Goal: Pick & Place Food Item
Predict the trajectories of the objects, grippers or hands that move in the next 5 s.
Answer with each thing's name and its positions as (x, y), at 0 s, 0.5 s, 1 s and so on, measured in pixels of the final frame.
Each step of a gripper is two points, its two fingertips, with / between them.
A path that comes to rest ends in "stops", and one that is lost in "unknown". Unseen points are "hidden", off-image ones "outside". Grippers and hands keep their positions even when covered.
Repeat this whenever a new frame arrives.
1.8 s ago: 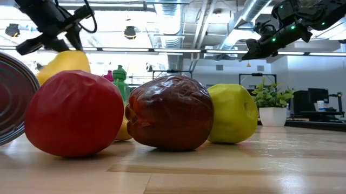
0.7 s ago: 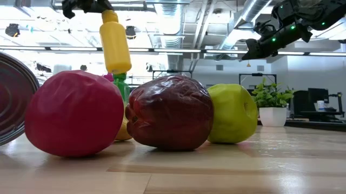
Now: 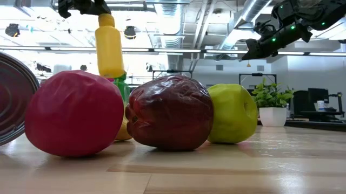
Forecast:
yellow bottle: (109, 46) (105, 56) (100, 64) (93, 80) (89, 93) (88, 96) stops
robot's left gripper: (108, 14)/(110, 13) (110, 19)/(113, 18) (105, 25)/(107, 24) (97, 46)/(100, 45) (93, 57)/(96, 57) (91, 58)/(98, 57) (93, 44)/(104, 42) (117, 30)/(122, 25) (134, 8)/(134, 4) stops

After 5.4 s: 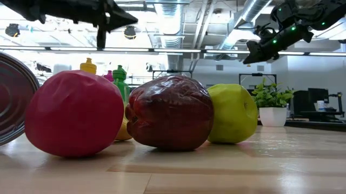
robot's left gripper: (138, 20)/(138, 20) (150, 22)/(150, 22) (163, 17)/(163, 17) (165, 19)/(165, 19) (143, 21)/(143, 20) (49, 16)/(49, 16) (29, 14)/(34, 9) (17, 23)/outside (16, 39)/outside (2, 76)/(42, 54) outside/(13, 89)
robot's right gripper: (243, 63)/(243, 63) (240, 66)/(240, 66) (236, 65)/(236, 65) (239, 70)/(239, 70) stops

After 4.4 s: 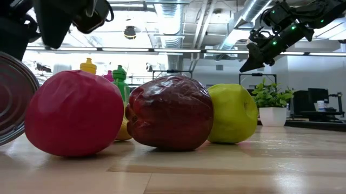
metal food can: (4, 99) (4, 99) (4, 99) (3, 100) (0, 100) hidden hidden hidden (2, 92) (16, 72) (69, 82)
robot's left gripper: (9, 73)/(49, 49) outside/(25, 79) outside/(20, 103) outside outside outside outside outside/(10, 143) outside/(3, 125) (22, 100)/(34, 96) (96, 100)/(103, 96)
robot's right gripper: (240, 71)/(240, 71) (240, 71)/(240, 71) (240, 71)/(240, 71) (240, 71)/(240, 71) (241, 72)/(241, 72) (242, 72)/(242, 72) (236, 59)/(236, 59) (238, 55)/(239, 55) (244, 57)/(244, 57) (245, 57)/(245, 57) (246, 59)/(246, 59)

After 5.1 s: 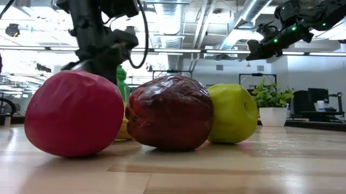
metal food can: (81, 85) (103, 83) (126, 81) (152, 68) (161, 58) (171, 60) (166, 69) (161, 78) hidden hidden hidden
robot's left gripper: (104, 100)/(110, 98) (123, 99)/(127, 97) (142, 91)/(146, 89) (164, 76)/(168, 73) (170, 61)/(174, 59) (179, 58)/(183, 57) (182, 68)/(185, 71) (173, 76)/(175, 79) (169, 84)/(172, 88) (171, 92)/(174, 99) (180, 83)/(186, 90)
robot's right gripper: (246, 59)/(246, 59) (247, 63)/(247, 63) (247, 64)/(247, 64) (247, 63)/(247, 63) (247, 64)/(247, 64) (248, 66)/(248, 66) (248, 66)/(248, 66) (248, 66)/(248, 66) (248, 67)/(248, 67) (248, 68)/(249, 68) (249, 70)/(249, 70)

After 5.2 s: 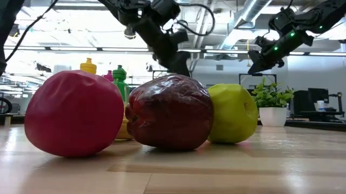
robot's left gripper: (180, 74)/(188, 77) (175, 44)/(184, 40) (174, 39)/(181, 35) (182, 32)/(188, 28) (185, 20)/(191, 14) (184, 7)/outside (186, 2)/outside outside outside outside outside
robot's right gripper: (248, 73)/(248, 73) (245, 69)/(245, 69) (245, 67)/(245, 67) (241, 66)/(241, 66) (226, 59)/(226, 59) (219, 33)/(219, 33) (226, 19)/(226, 19) (226, 20)/(226, 20) (221, 23)/(221, 23) (228, 45)/(228, 45) (218, 51)/(221, 55)

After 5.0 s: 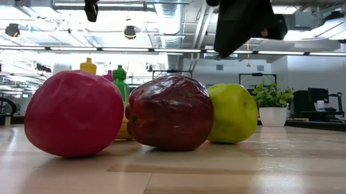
green apple: (228, 114) (228, 114) (222, 113) (217, 100) (211, 59) (209, 38) (210, 43) (210, 46) (207, 58) (203, 74) (198, 86)
dark red apple: (170, 113) (170, 113) (162, 112) (158, 112) (161, 112) (167, 113) stops
red tomato: (74, 114) (74, 114) (67, 113) (60, 112) (61, 113) (65, 114) stops
yellow banana: (120, 125) (120, 125) (115, 119) (110, 116) (112, 116) (116, 119) stops
robot's right gripper: (218, 51)/(221, 55) (209, 51)/(233, 74) (206, 81)/(231, 102) (205, 99)/(227, 115) (209, 38)/(226, 62) (204, 23)/(219, 38) (205, 37)/(220, 47) (205, 39)/(219, 48) (206, 43)/(220, 50) (199, 73)/(212, 76) (191, 86)/(204, 88)

